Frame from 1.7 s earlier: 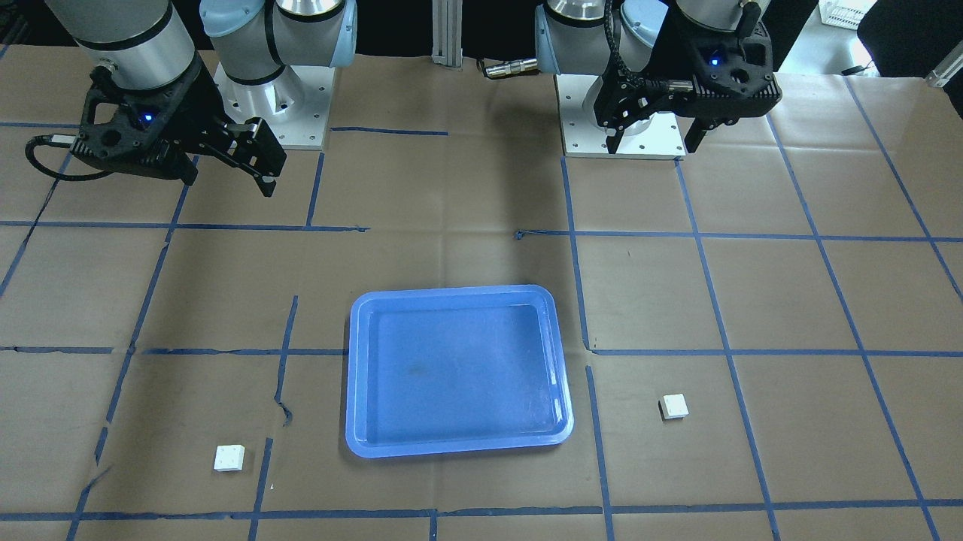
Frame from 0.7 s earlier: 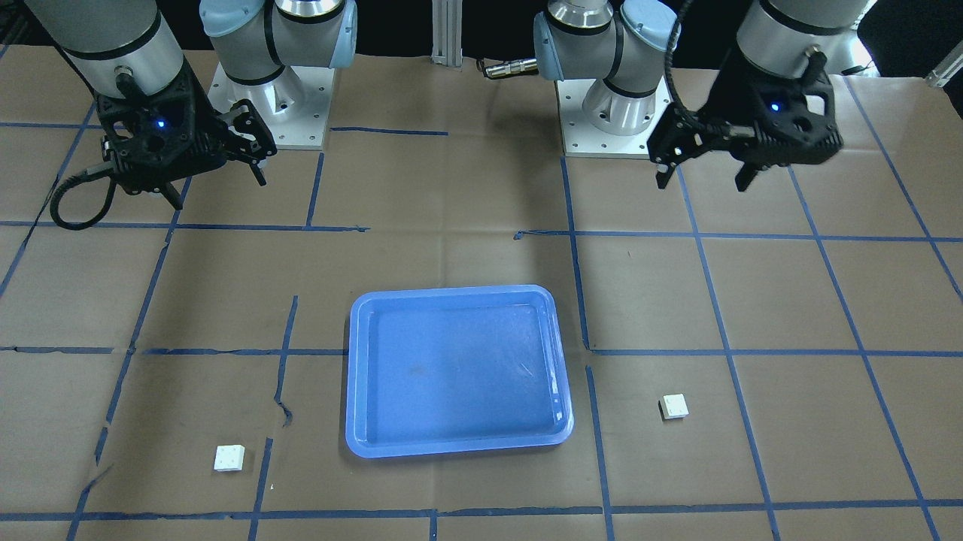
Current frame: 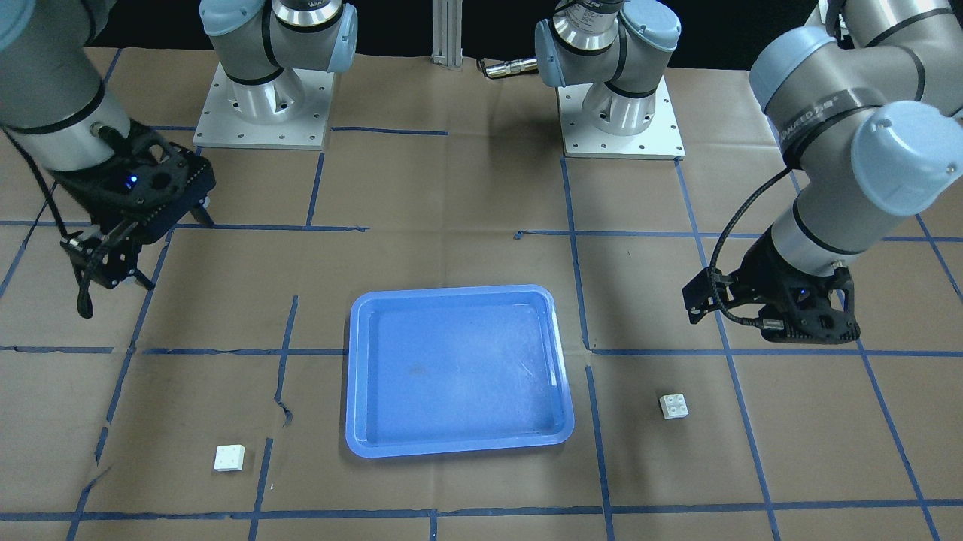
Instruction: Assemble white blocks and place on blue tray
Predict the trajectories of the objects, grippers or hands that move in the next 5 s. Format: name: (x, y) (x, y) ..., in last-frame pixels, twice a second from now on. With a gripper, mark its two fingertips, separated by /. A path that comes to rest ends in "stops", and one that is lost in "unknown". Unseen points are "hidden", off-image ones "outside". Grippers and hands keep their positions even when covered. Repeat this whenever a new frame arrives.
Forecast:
white block: (229, 458) (229, 458) (229, 458) (229, 458) (229, 458) (229, 458) (229, 458) (229, 458) (221, 456) (227, 435) (292, 378)
white block: (674, 406) (674, 406) (674, 406) (656, 400) (598, 381) (540, 362) (494, 350) (480, 353) stops
robot's left gripper: (746, 336)/(686, 334) (709, 384)/(656, 383) (694, 396)/(657, 395) (687, 401)/(667, 400) (590, 379)/(571, 368) (518, 360)/(512, 341) (486, 353)/(488, 334) (478, 361)/(479, 342) (492, 356)/(493, 307) (584, 233)/(572, 178) (646, 178)/(597, 133)
robot's right gripper: (171, 246)/(127, 308) (117, 325)/(97, 399) (147, 365)/(128, 437) (196, 399)/(180, 464) (216, 424)/(205, 484) (223, 429)/(213, 488) (228, 429)/(218, 488) (234, 447)/(230, 474) (230, 451)/(225, 475) (223, 431)/(218, 456) (303, 360)/(301, 384)

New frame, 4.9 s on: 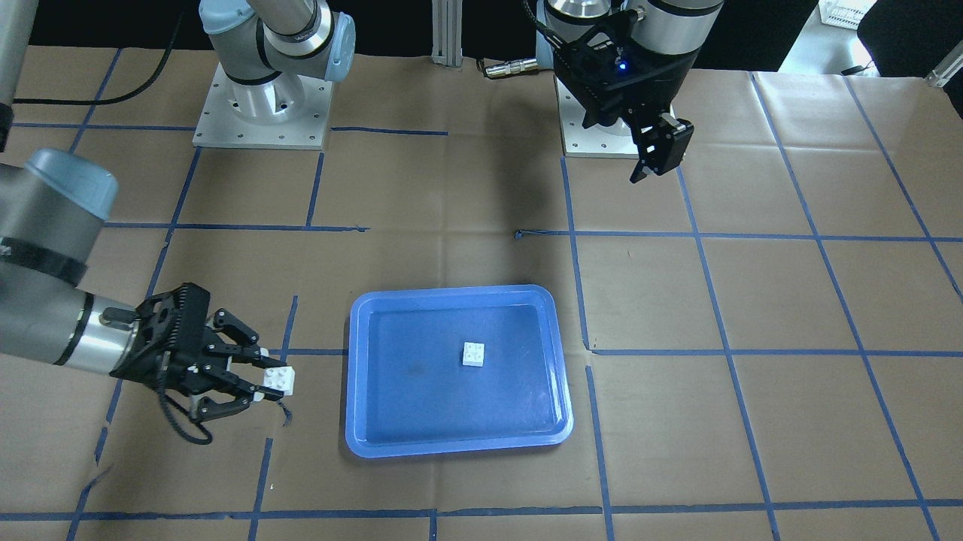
white block: (278, 380) (339, 370) (399, 360) (442, 353) (446, 352) (450, 351) stops
robot's left gripper: (629, 180)/(591, 129) (679, 177)/(609, 155) (684, 165)/(611, 161) stops
robot's right gripper: (281, 374)/(278, 399) (384, 346)/(381, 368) (442, 346)/(440, 366) (446, 343)/(444, 362) (450, 343)/(448, 362) (451, 342)/(450, 361) stops

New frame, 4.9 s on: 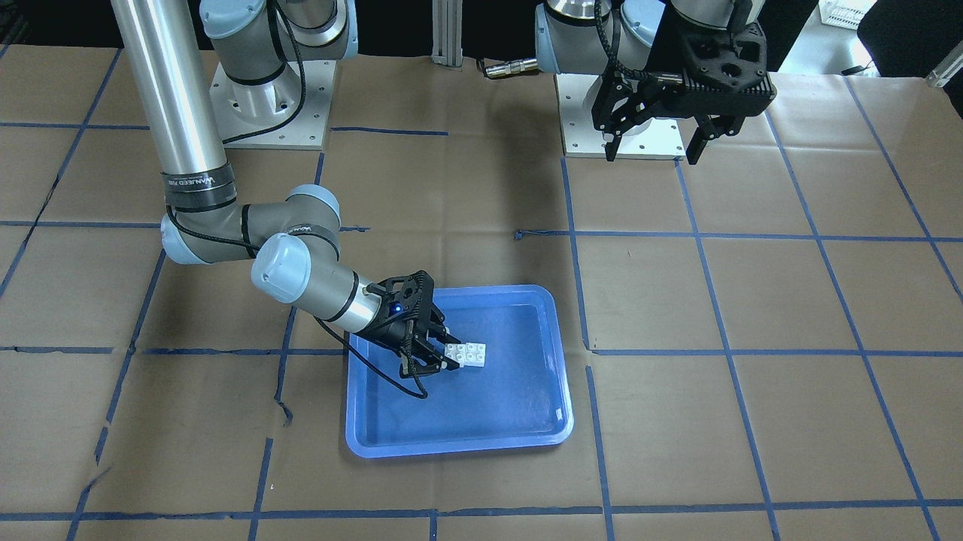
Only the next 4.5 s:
robot's right gripper: (457, 346)/(455, 365) (457, 346)/(455, 365) (457, 345)/(455, 364) (457, 345)/(455, 364) (457, 339)/(454, 369) (452, 337)/(442, 388) (426, 326)/(398, 381) (381, 293)/(329, 337) (306, 234)/(235, 253) (279, 195)/(204, 198)

